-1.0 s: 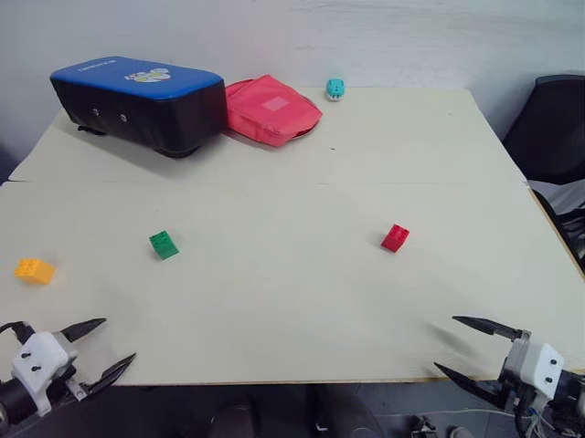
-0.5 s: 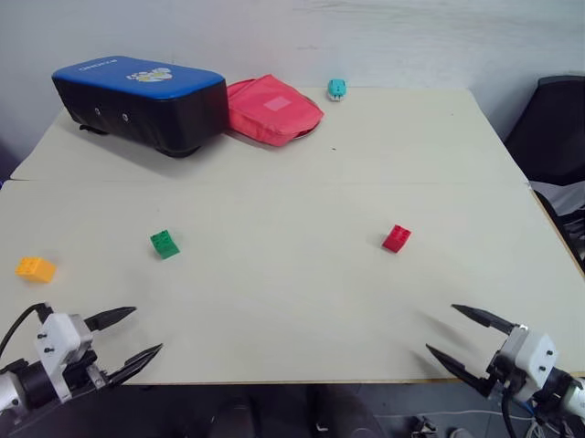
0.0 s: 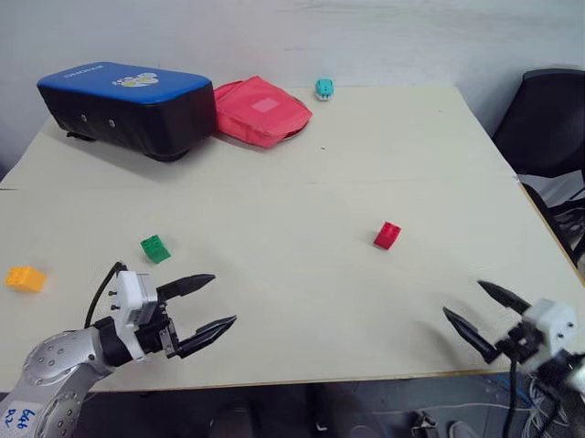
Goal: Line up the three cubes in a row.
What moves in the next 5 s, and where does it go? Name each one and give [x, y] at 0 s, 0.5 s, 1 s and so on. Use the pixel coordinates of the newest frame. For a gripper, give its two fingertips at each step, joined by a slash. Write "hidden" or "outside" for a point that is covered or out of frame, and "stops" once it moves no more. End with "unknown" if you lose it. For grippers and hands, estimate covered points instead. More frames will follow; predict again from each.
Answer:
red toy brick: [388, 235] [394, 236] [388, 237] [335, 279] [335, 284] [338, 285] [342, 287] [337, 286] [338, 285] [338, 285] [343, 286]
green toy brick: [155, 249] [162, 245] [156, 247] [162, 245] [163, 244] [167, 243] [173, 241] [168, 242] [175, 233] [182, 221] [225, 256]
yellow toy brick: [25, 279] [34, 272] [27, 277] [33, 272] [35, 271] [40, 268] [46, 264] [39, 267] [40, 266] [42, 265] [50, 260]
left gripper: [216, 276]/[237, 317] [228, 276]/[248, 317] [228, 273]/[249, 314] [221, 270]/[241, 310] [155, 290]/[187, 314] [72, 314]/[119, 320] [91, 266]/[139, 263] [131, 219]/[176, 214] [157, 217]/[191, 213] [175, 210]/[199, 208] [239, 245]/[242, 265]
right gripper: [477, 281]/[442, 308] [397, 202]/[378, 230] [390, 225]/[378, 243] [329, 266]/[329, 290] [352, 264]/[348, 293] [382, 256]/[375, 292] [394, 245]/[383, 289] [373, 246]/[367, 295] [375, 251]/[368, 298] [378, 258]/[371, 304] [400, 264]/[394, 314]

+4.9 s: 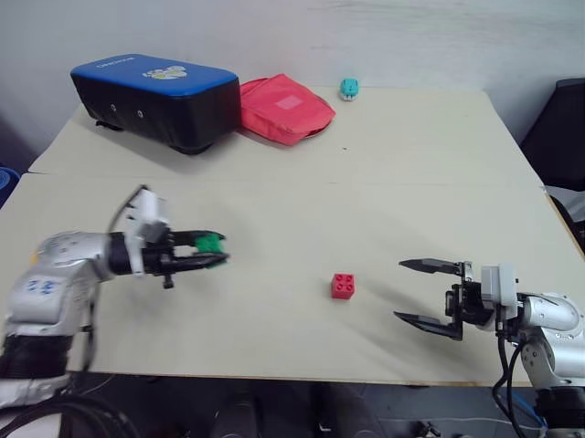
green toy brick: [210, 248] [282, 287] [285, 285] [279, 283] [274, 282] stops
yellow toy brick: [50, 260] [51, 261] [48, 262] [47, 263] [44, 265] [43, 264] [44, 262] [34, 269] [35, 270] [131, 270] [203, 276]
left gripper: [225, 236]/[229, 256] [297, 279]/[294, 299] [302, 277]/[300, 297] [291, 271]/[290, 299] [266, 271]/[266, 307] [126, 299]/[156, 318] [19, 301]/[54, 306] [4, 265]/[35, 264] [23, 264]/[53, 264] [137, 262]/[148, 276] [217, 268]/[214, 289]
right gripper: [399, 263]/[393, 312] [408, 270]/[398, 319] [415, 276]/[403, 327] [411, 276]/[399, 325] [406, 272]/[394, 321] [386, 258]/[376, 310] [369, 249]/[361, 303] [368, 248]/[360, 298] [377, 247]/[365, 294] [383, 240]/[370, 288] [393, 254]/[382, 303]

